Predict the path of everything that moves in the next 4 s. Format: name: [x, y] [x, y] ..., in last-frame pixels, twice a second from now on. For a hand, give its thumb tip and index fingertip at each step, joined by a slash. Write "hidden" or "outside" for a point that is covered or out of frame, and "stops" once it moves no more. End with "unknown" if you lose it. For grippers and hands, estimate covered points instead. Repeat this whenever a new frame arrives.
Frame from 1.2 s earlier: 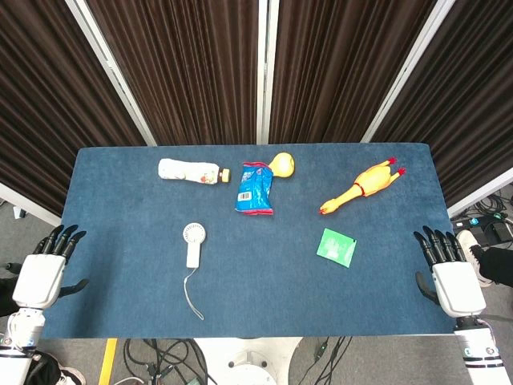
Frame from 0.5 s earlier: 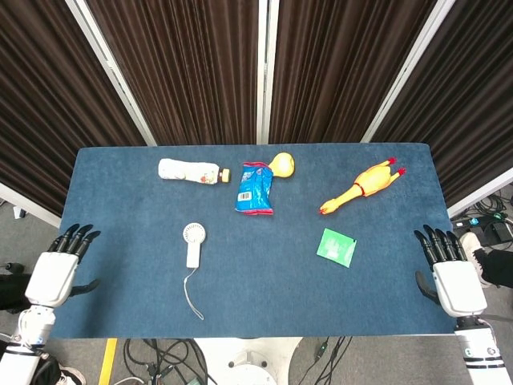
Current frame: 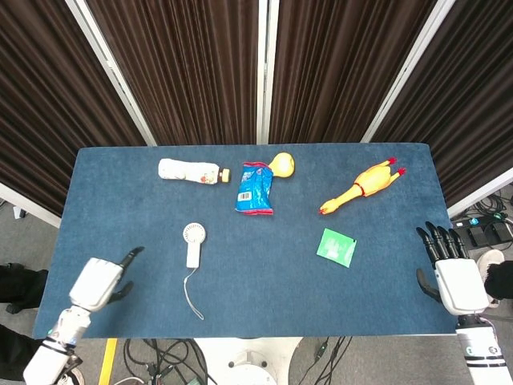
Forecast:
left robot hand: [131, 283]/[143, 248] [159, 285]/[174, 254] [177, 282]/[195, 252] [179, 279]/[197, 248] [175, 279]/[194, 246] [175, 279]/[194, 246] [177, 278]/[194, 245] [177, 270]/[191, 239] [138, 264]/[143, 226]
right robot hand: [418, 269]/[418, 229] [423, 267]/[422, 226] stops
human hand: outside outside outside [29, 278]/[26, 285] [17, 287]/[15, 295] outside outside outside outside

